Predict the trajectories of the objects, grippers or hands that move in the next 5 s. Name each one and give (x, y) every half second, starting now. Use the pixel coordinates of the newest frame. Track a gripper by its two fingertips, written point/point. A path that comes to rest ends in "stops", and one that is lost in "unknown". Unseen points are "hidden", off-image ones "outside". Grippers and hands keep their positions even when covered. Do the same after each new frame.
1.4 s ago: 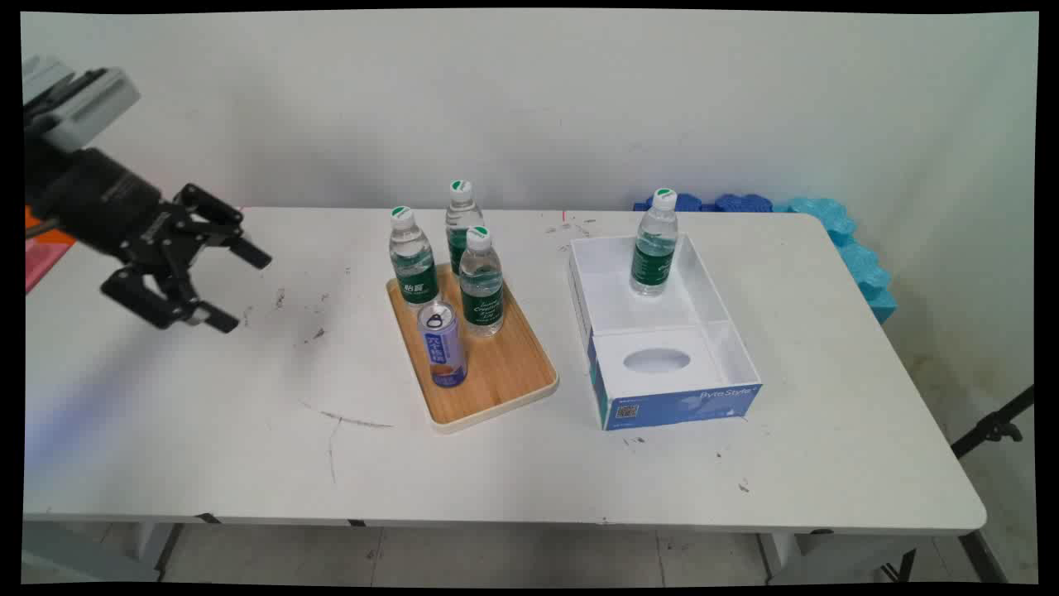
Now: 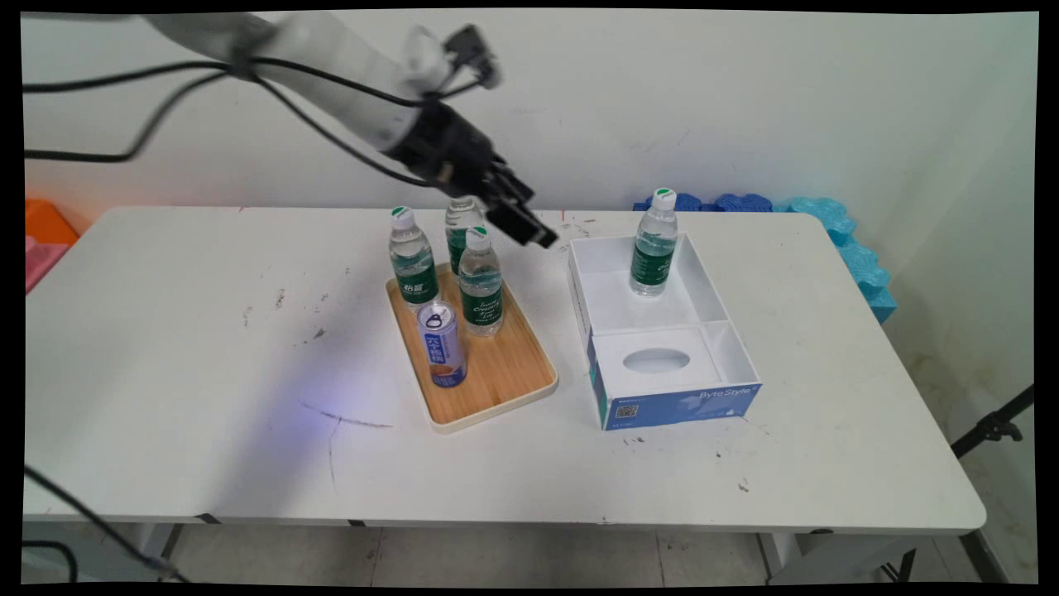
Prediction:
clear water bottle with green label: (655, 245) (655, 245) (655, 245) (663, 245) (669, 241) (676, 230) (667, 222) (619, 225) (571, 231) (529, 265) (525, 286)
black robot gripper: (531, 195)/(551, 240) (586, 207)/(612, 242) (634, 214)/(659, 247) (655, 223)/(676, 251) (671, 224)/(689, 248) (678, 214)/(695, 236) (670, 207)/(686, 228) (621, 209)/(636, 231) (573, 215)/(586, 238) (532, 250)/(539, 273) (528, 271)/(535, 295)

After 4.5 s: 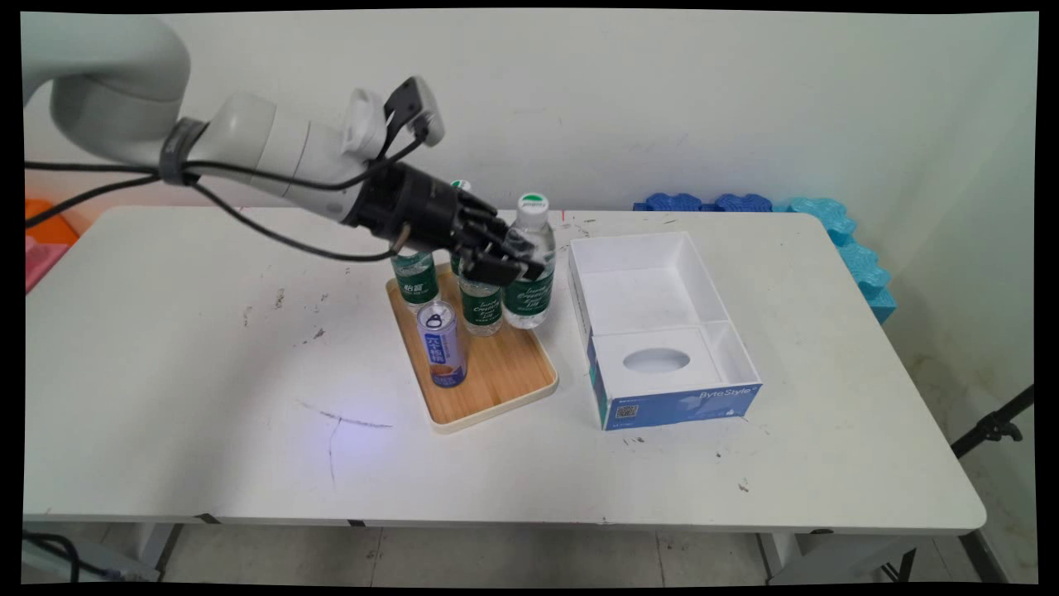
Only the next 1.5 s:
clear water bottle with green label: (529, 263) (525, 285) (521, 307) (518, 321)
black robot gripper: (533, 248)/(539, 272) (528, 269)/(535, 293) (524, 291)/(531, 315) (521, 305)/(528, 329)

